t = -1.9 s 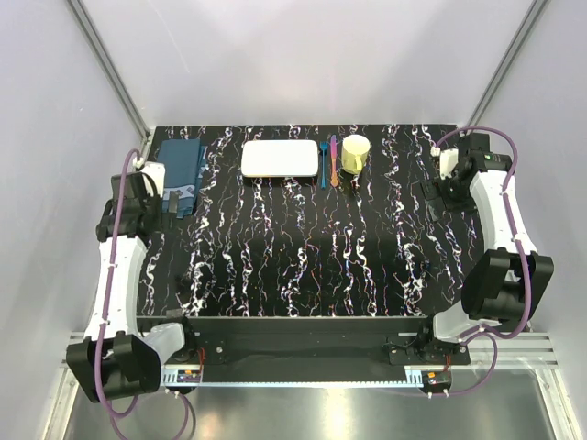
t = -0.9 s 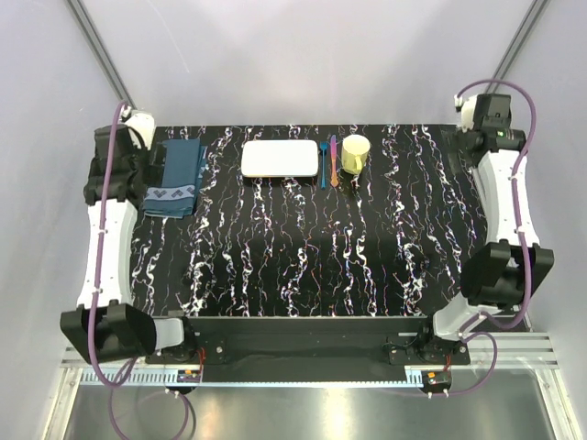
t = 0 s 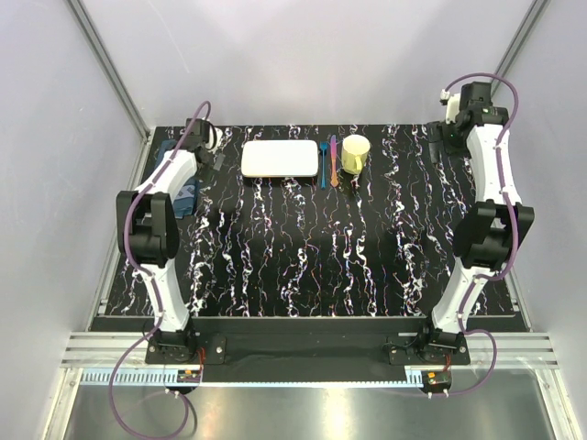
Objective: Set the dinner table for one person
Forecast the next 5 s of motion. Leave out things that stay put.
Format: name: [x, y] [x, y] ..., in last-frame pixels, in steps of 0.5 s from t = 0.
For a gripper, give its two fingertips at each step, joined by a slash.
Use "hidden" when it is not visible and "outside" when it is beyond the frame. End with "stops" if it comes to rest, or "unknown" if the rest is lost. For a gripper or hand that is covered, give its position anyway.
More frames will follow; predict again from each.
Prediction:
blue patterned cloth placemat: [175, 178] [175, 178] [175, 178] [175, 178] [178, 177] [197, 169] [200, 173] [190, 187] [195, 183] [226, 180] [254, 175]
robot's left gripper: [179, 172]/[204, 182] [179, 175]/[197, 182] [182, 182]/[195, 187] [184, 185]/[196, 189] [190, 186]/[190, 186] [175, 144]/[175, 144] [171, 140]/[171, 140] [160, 151]/[160, 151] [163, 156]/[163, 156] [204, 154]/[204, 154] [226, 148]/[226, 148]
robot's right gripper: [436, 162]/[467, 156] [434, 159]/[464, 152] [429, 159]/[459, 151] [429, 159]/[459, 151] [429, 159]/[458, 152] [426, 166]/[455, 159] [423, 171]/[452, 163] [421, 174]/[450, 166] [421, 175]/[450, 167] [418, 182]/[446, 173] [411, 180]/[439, 171]

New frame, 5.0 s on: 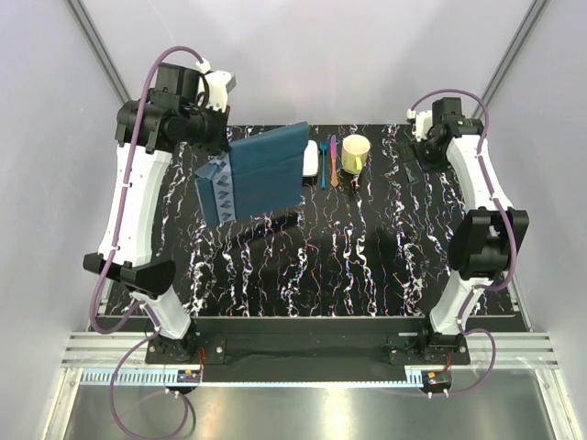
blue patterned cloth placemat: [256, 174] [278, 192] [274, 212] [261, 222] [254, 225] [246, 228] stops
robot's left gripper: [228, 148]/[229, 148] [263, 154]/[263, 154] [240, 193]/[240, 193] [223, 205]/[232, 203] [208, 186]/[214, 186] [223, 193]/[227, 197] [265, 182]/[270, 187] [272, 203]/[287, 212] [285, 217]/[298, 224] [284, 219]/[292, 224] [286, 221]/[288, 222]
robot's right gripper: [410, 181]/[438, 171] [403, 192]/[430, 181] [405, 194]/[432, 182] [405, 194]/[432, 182] [403, 194]/[430, 183] [382, 182]/[405, 171] [381, 194]/[404, 183] [386, 199]/[410, 185] stops

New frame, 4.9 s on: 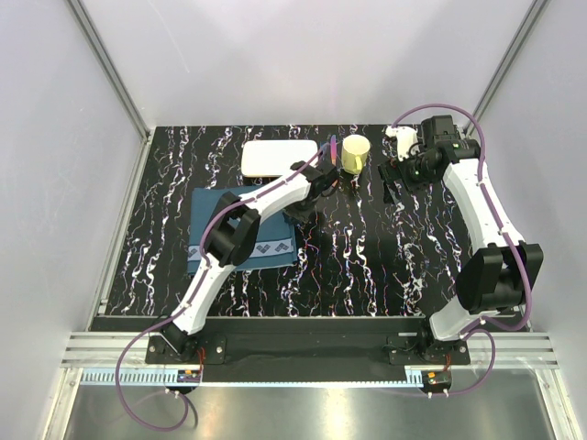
blue patterned cloth placemat: [242, 229] [242, 229] [242, 228] [242, 228] [242, 228] [245, 229] [257, 231] [274, 237] [293, 245] [318, 254] [318, 254]
robot's left gripper: [286, 221]/[288, 222] [283, 209]/[283, 209] [269, 203]/[273, 205] [200, 199]/[200, 199] [185, 213]/[185, 213] [184, 219]/[184, 219] [205, 218]/[205, 218] [220, 220]/[220, 220] [239, 226]/[239, 226] [267, 232]/[267, 232] [248, 233]/[248, 233]
robot's right gripper: [386, 200]/[409, 187] [384, 201]/[407, 188] [382, 201]/[405, 189] [381, 194]/[404, 182] [383, 188]/[407, 175] [382, 182]/[406, 170] [381, 182]/[404, 170] [380, 182]/[403, 170] [380, 187]/[402, 176] [379, 194]/[402, 184] [376, 222]/[397, 214]

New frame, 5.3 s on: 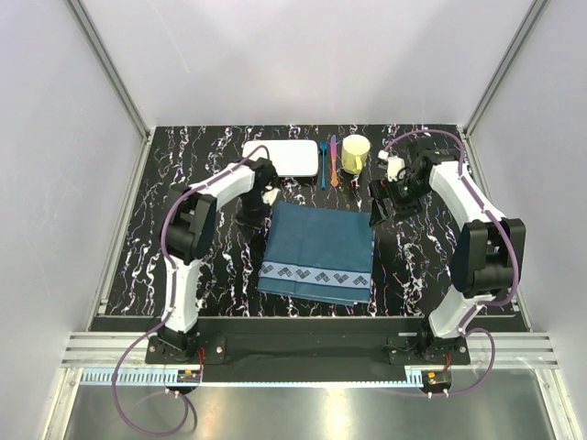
blue patterned cloth placemat: [318, 254] [320, 254] [332, 253] stops
robot's left gripper: [250, 242]/[250, 242] [267, 255]/[267, 255] [280, 254]/[280, 254] [252, 236]/[268, 237] [237, 231]/[256, 233] [234, 230]/[253, 232] [234, 230]/[253, 232] [234, 230]/[253, 232] [234, 230]/[253, 232] [233, 224]/[252, 227] [232, 223]/[250, 226]
robot's right gripper: [371, 225]/[393, 221] [372, 224]/[395, 220] [381, 230]/[403, 229] [377, 224]/[395, 228] [373, 222]/[389, 227] [374, 226]/[383, 229] [374, 223]/[385, 227] [376, 219]/[384, 221] [378, 221]/[378, 221] [367, 206]/[367, 206] [357, 211]/[357, 211]

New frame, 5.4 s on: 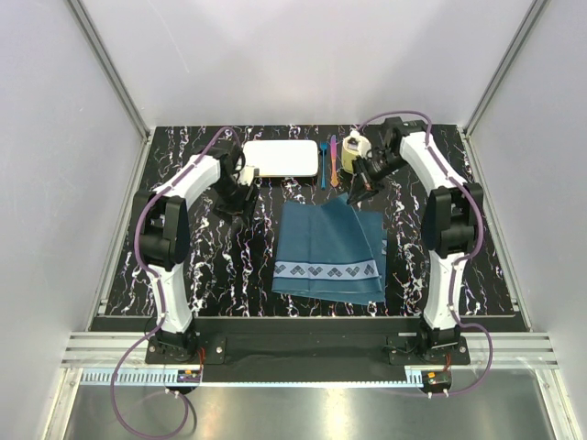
robot's left gripper: [232, 224]/[250, 228] [232, 222]/[251, 226] [231, 225]/[249, 230] [240, 221]/[257, 225] [282, 221]/[297, 223] [289, 224]/[305, 229] [291, 229]/[293, 230] [290, 231]/[291, 231] [291, 231]/[291, 231] [291, 230]/[291, 230] [289, 224]/[290, 224]
robot's right gripper: [348, 205]/[348, 205] [316, 214]/[316, 214] [299, 207]/[299, 207] [292, 211]/[292, 211] [289, 204]/[289, 204] [288, 198]/[288, 198] [288, 197]/[288, 197] [288, 195]/[302, 188] [289, 199]/[303, 192] [289, 201]/[303, 194] [293, 205]/[308, 198]

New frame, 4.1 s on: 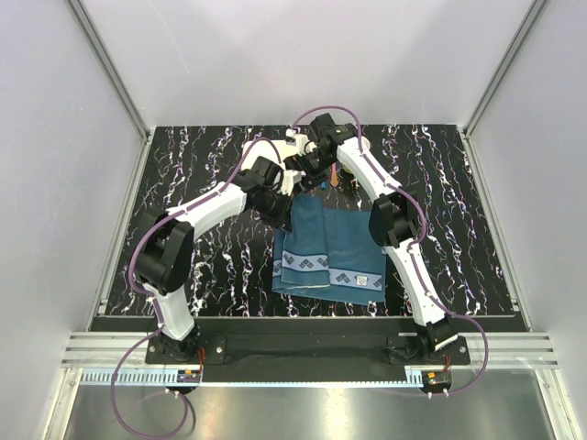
blue patterned cloth placemat: [328, 251] [328, 250] [328, 250] [325, 249] [313, 244] [301, 240] [288, 239] [282, 242] [281, 246] stops
robot's left gripper: [291, 231]/[291, 231] [290, 230]/[291, 230] [289, 223]/[289, 223] [287, 221]/[287, 221] [260, 198]/[261, 198] [239, 193]/[240, 193] [207, 192]/[208, 192] [200, 200]/[200, 200] [193, 210]/[193, 210] [198, 224]/[198, 225] [186, 217]/[204, 233]
robot's right gripper: [289, 199]/[303, 192] [290, 205]/[305, 198] [295, 204]/[311, 196] [317, 189]/[334, 181] [333, 206]/[350, 197] [349, 225]/[366, 215] [351, 224]/[368, 214] [351, 225]/[369, 215] [352, 225]/[370, 214] [354, 228]/[371, 218] [362, 235]/[377, 221]

